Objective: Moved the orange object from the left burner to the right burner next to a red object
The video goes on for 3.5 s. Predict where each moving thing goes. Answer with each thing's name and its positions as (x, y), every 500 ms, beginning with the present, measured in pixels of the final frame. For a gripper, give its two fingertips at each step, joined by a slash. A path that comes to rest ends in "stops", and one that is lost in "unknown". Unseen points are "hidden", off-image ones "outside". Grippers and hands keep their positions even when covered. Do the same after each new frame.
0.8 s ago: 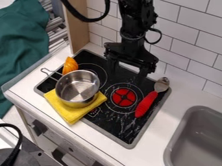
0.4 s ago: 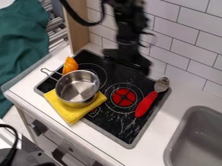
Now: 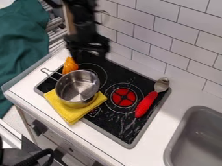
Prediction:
orange toy croissant: (70, 67) (70, 67) (70, 68) (74, 63) (108, 67) (142, 75) (142, 83) (140, 85)
black robot gripper: (76, 62)/(102, 61) (60, 65)/(84, 63) (60, 69)/(80, 67) (66, 64)/(84, 63) (101, 68)/(119, 70) (134, 76)/(152, 81) (134, 83)/(153, 89) (131, 84)/(154, 91)

